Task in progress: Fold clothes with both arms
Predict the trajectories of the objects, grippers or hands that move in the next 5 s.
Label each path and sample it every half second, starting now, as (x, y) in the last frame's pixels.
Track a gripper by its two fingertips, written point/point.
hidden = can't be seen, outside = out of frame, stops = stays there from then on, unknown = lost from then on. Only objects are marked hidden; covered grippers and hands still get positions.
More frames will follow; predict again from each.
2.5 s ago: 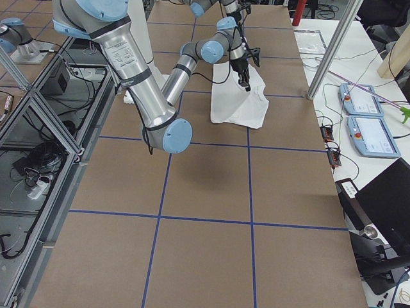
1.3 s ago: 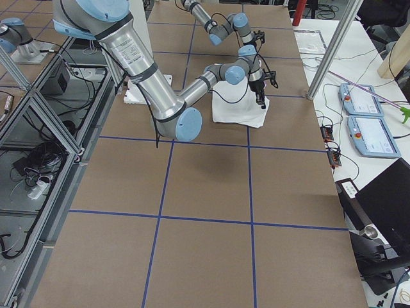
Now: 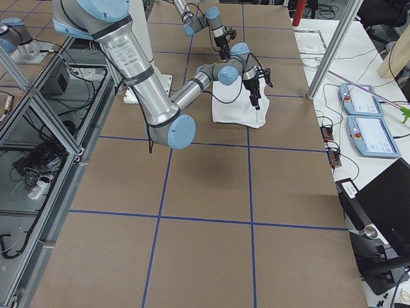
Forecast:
white shirt: (240, 96) (240, 96) (240, 96) (239, 95) (239, 95) (239, 94) (240, 89) (242, 86) stops
robot's left gripper: (229, 60)/(227, 65) (222, 63)/(219, 68) (219, 66)/(217, 70) (217, 67)/(216, 70) (215, 64)/(215, 64) (217, 63)/(217, 63) (235, 51)/(235, 51) (266, 42)/(266, 42) (273, 41)/(272, 42) (256, 40)/(253, 46) (241, 52)/(238, 57)
robot's right gripper: (259, 99)/(258, 109) (258, 98)/(257, 109) (258, 98)/(257, 109) (258, 98)/(257, 108) (257, 98)/(256, 108) (256, 97)/(255, 108) (255, 96)/(254, 106) (251, 91)/(250, 101) (249, 88)/(247, 99) stops

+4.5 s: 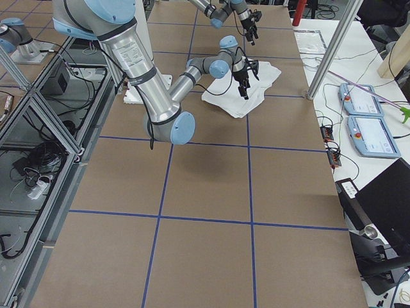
white shirt: (242, 86) (242, 86) (242, 86) (242, 83) (247, 76) (259, 70) stops
robot's left gripper: (256, 41)/(253, 46) (241, 52)/(237, 57) (238, 57)/(236, 60) (237, 58)/(237, 58) (252, 48)/(252, 48) (275, 46)/(275, 46) (276, 40)/(273, 47) (272, 38)/(268, 46) stops
robot's right gripper: (248, 88)/(247, 99) (248, 88)/(246, 99) (248, 89)/(246, 100) (248, 89)/(246, 100) (247, 88)/(245, 99) (242, 85)/(240, 96) (233, 79)/(228, 90) (228, 79)/(221, 88) (224, 83)/(218, 89) (222, 84)/(217, 90) (222, 85)/(219, 88)

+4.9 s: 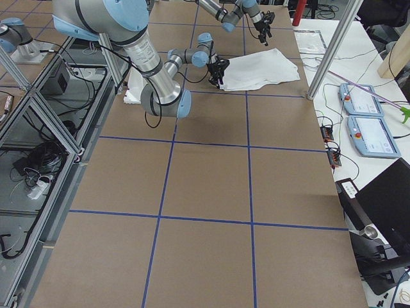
white shirt: (259, 71) (259, 71) (260, 71) (259, 74) (251, 79) (242, 83) (236, 86) stops
robot's right gripper: (222, 85)/(218, 88) (223, 85)/(220, 88) (223, 87)/(223, 87) (228, 93)/(228, 93) (220, 101)/(220, 101) (202, 95)/(202, 95) (194, 89)/(194, 90) (199, 85)/(196, 90) (212, 85)/(211, 95) (219, 91)/(220, 100) (219, 97)/(220, 105)

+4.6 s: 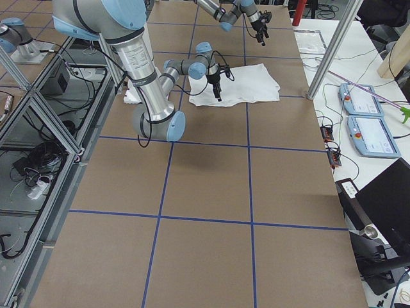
robot's left gripper: (267, 39)/(264, 46) (267, 39)/(263, 46) (267, 39)/(263, 46) (258, 38)/(255, 43) (230, 43)/(228, 44) (207, 59)/(208, 59) (197, 69)/(199, 69) (195, 73)/(197, 73) stops
robot's right gripper: (220, 92)/(220, 101) (219, 98)/(220, 107) (223, 105)/(224, 113) (227, 98)/(229, 108) (225, 93)/(225, 107) (224, 92)/(223, 107) (224, 93)/(223, 107) (225, 93)/(223, 107) (225, 94)/(223, 108) (225, 94)/(223, 108) (220, 94)/(216, 107)

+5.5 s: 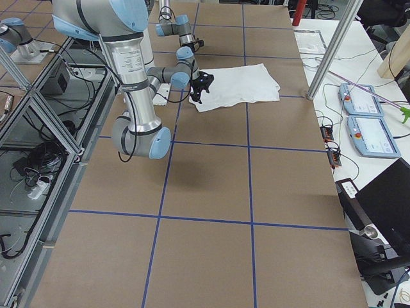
white shirt: (234, 87) (234, 87) (234, 87) (234, 87) (234, 87) (233, 86) (224, 85) (215, 83) (208, 82) (215, 84) (221, 85)
robot's left gripper: (194, 74)/(195, 74) (195, 74)/(195, 74) (195, 74)/(195, 74) (195, 74)/(195, 74) (195, 73)/(195, 73) (195, 73)/(195, 73) (194, 71)/(194, 71) (189, 58)/(189, 58) (184, 47)/(184, 47) (202, 53)/(202, 53) (222, 58)/(222, 58)
robot's right gripper: (208, 93)/(200, 103) (199, 95)/(191, 103) (197, 97)/(189, 104) (197, 97)/(190, 104) (197, 98)/(190, 104) (196, 100)/(194, 101) (197, 98)/(196, 98) (187, 83)/(187, 83) (182, 70)/(182, 70) (205, 69)/(205, 70) (229, 73)/(229, 73)

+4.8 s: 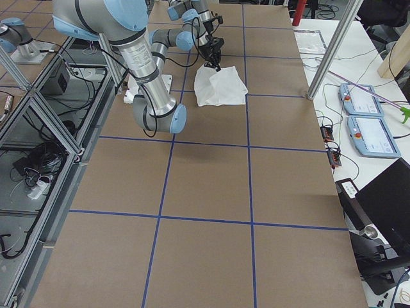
white shirt: (219, 85) (222, 86) (226, 86) (229, 86) stops
robot's left gripper: (215, 55)/(215, 55) (229, 63)/(229, 63) (235, 61)/(235, 61) (236, 58)/(236, 62) (238, 58)/(238, 65) (248, 48)/(244, 54) (251, 42)/(247, 48) (251, 42)/(247, 48) (251, 41)/(247, 47) (250, 41)/(246, 47) (248, 39)/(244, 45)
robot's right gripper: (220, 71)/(220, 72) (238, 77)/(238, 77) (244, 82)/(244, 83) (247, 79)/(245, 84) (248, 75)/(244, 85) (244, 78)/(240, 87) (234, 79)/(232, 88) (228, 87)/(227, 95) (243, 92)/(242, 99) (258, 99)/(257, 105) (260, 91)/(259, 99)

